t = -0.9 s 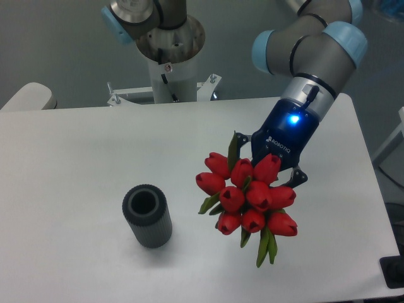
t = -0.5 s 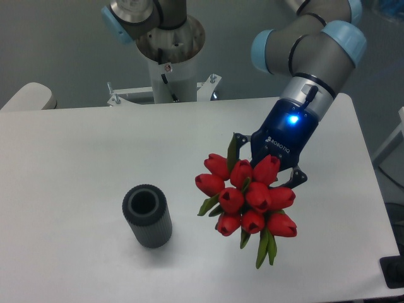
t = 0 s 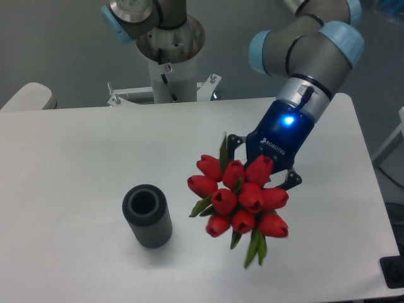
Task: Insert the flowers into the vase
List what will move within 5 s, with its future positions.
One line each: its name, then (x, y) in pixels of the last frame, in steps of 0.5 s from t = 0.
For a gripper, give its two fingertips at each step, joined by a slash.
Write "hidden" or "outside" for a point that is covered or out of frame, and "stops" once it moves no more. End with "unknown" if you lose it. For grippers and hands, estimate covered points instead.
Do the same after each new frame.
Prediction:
red tulip bouquet: (239, 202) (213, 209) (198, 198) (177, 189) (144, 178) (124, 162) (111, 153) (110, 157) (116, 166) (122, 176) (128, 186)
gripper: (242, 211)/(226, 201) (217, 218)/(204, 208) (204, 212)/(192, 203) (187, 205)/(176, 195) (154, 200)/(143, 188) (130, 189)/(121, 176) (119, 181)/(111, 169) (111, 182)/(104, 171) (120, 193)/(113, 182) (130, 198)/(123, 187) (138, 209)/(131, 198)

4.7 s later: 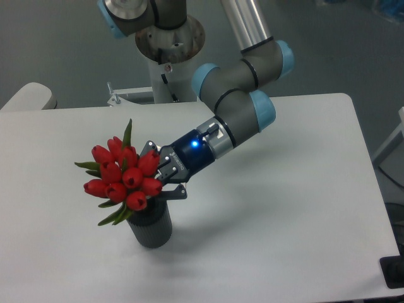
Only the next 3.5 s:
red tulip bouquet: (125, 180) (129, 188) (133, 197) (136, 203) (135, 204) stops
gripper: (131, 200)/(124, 190) (140, 212)/(132, 199) (157, 220)/(135, 186) (175, 218)/(150, 185) (211, 215)/(182, 185) (259, 203)/(224, 180) (316, 190)/(275, 172) (349, 175)/(311, 153)

